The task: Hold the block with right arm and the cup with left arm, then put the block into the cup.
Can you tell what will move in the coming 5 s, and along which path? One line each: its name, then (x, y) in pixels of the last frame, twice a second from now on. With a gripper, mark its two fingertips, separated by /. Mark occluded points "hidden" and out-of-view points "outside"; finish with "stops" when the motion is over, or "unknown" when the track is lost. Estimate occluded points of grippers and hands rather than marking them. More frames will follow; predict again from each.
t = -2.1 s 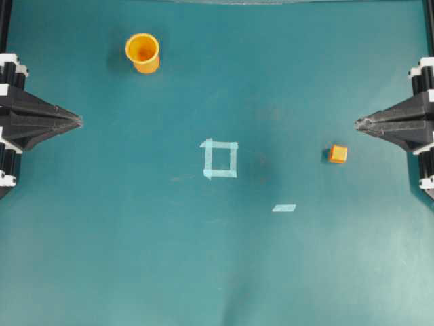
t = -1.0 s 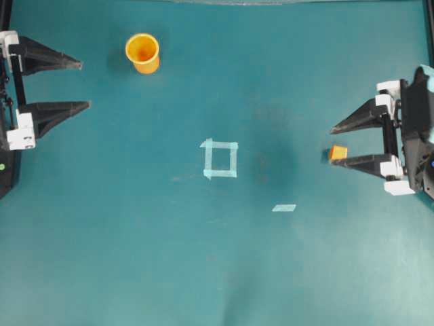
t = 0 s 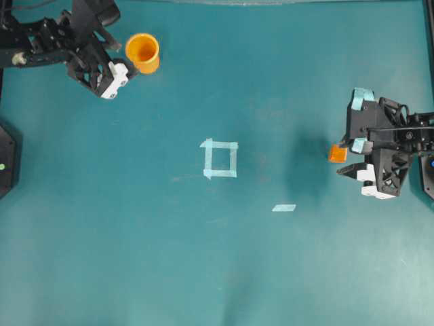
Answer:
orange plastic cup: (143, 53) (143, 53) (143, 53) (148, 56) (168, 74) (193, 98) (217, 123) (238, 143) (239, 144) stops
small orange block: (338, 154) (338, 154) (338, 154) (338, 154) (338, 154) (337, 154) (337, 154) (328, 150) (287, 134) (249, 130) (239, 143)
robot's left gripper: (122, 42)/(143, 73) (124, 50)/(146, 79) (140, 47)/(161, 75) (148, 49)/(166, 73) (183, 72)/(194, 98) (229, 115)/(235, 145) (242, 132)/(246, 163) (242, 133)/(246, 164) (244, 135)/(248, 167) (248, 134)/(252, 166) (248, 134)/(252, 166)
robot's right gripper: (338, 179)/(341, 139) (339, 178)/(341, 138) (338, 178)/(341, 138) (338, 178)/(340, 138) (337, 177)/(339, 137) (335, 169)/(340, 131) (337, 171)/(344, 136) (333, 166)/(339, 139) (292, 148)/(295, 116) (252, 147)/(253, 114) (242, 150)/(243, 111)

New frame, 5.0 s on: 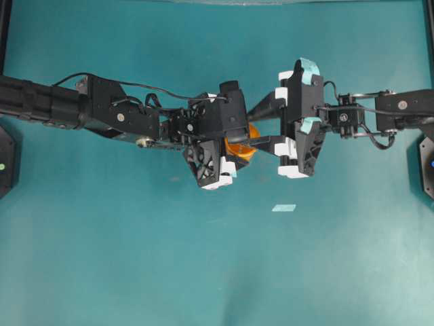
robot's right gripper: (242, 151)/(243, 111) (242, 152)/(243, 110) (243, 152)/(244, 111) (243, 152)/(244, 111) (243, 152)/(244, 111) (243, 152)/(244, 111) (243, 152)/(244, 111) (241, 152)/(242, 110) (242, 152)/(243, 110) (242, 158)/(242, 116) (232, 160)/(231, 116)

